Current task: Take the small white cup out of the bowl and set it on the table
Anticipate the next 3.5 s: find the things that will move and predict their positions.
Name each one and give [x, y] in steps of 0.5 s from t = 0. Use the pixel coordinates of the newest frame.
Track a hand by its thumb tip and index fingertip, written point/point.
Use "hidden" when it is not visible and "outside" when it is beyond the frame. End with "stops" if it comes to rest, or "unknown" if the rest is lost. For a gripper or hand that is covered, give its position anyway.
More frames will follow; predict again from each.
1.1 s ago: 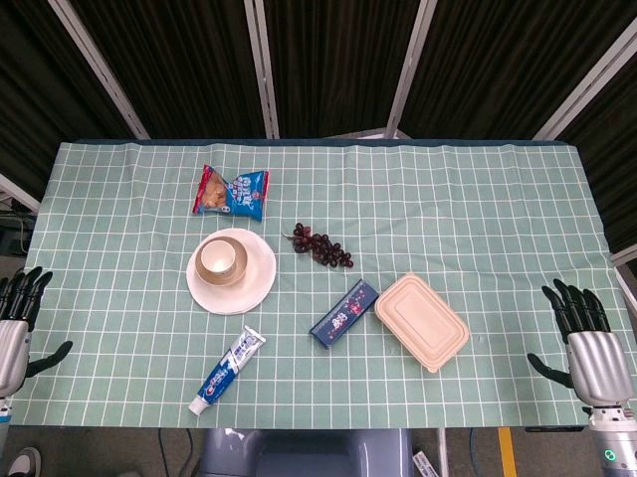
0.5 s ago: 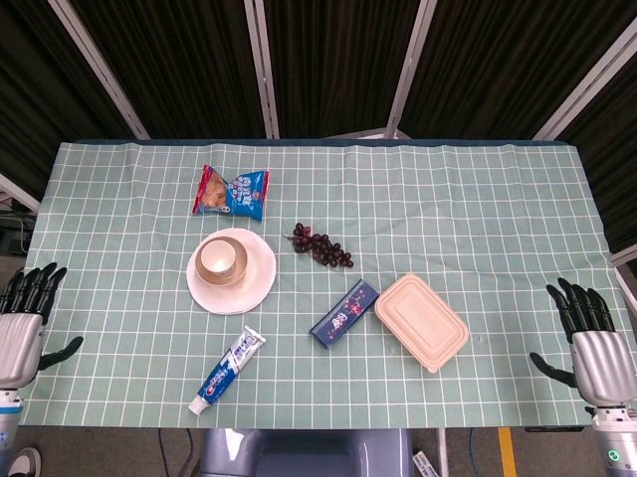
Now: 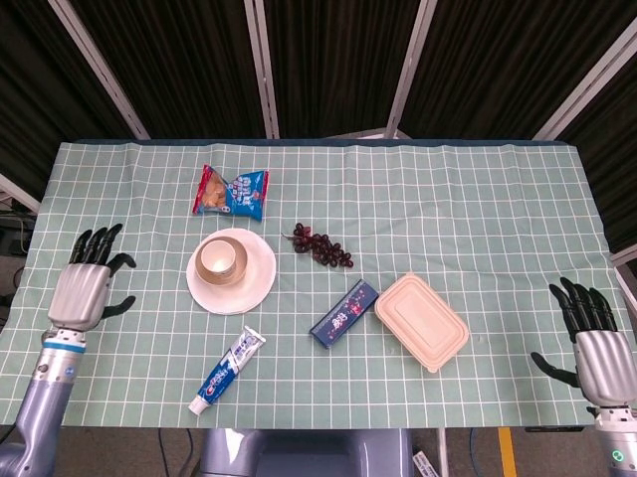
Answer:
small white cup: [219, 257] [219, 257] [219, 257] [217, 257] [202, 282] [172, 333] [159, 343] [156, 342]
left hand: [133, 298]/[134, 265] [181, 282]/[184, 260] [203, 276]/[205, 262] [210, 276]/[211, 268] [191, 302]/[193, 296] [159, 352]/[161, 346] [146, 362]/[151, 353] [144, 361]/[159, 339]

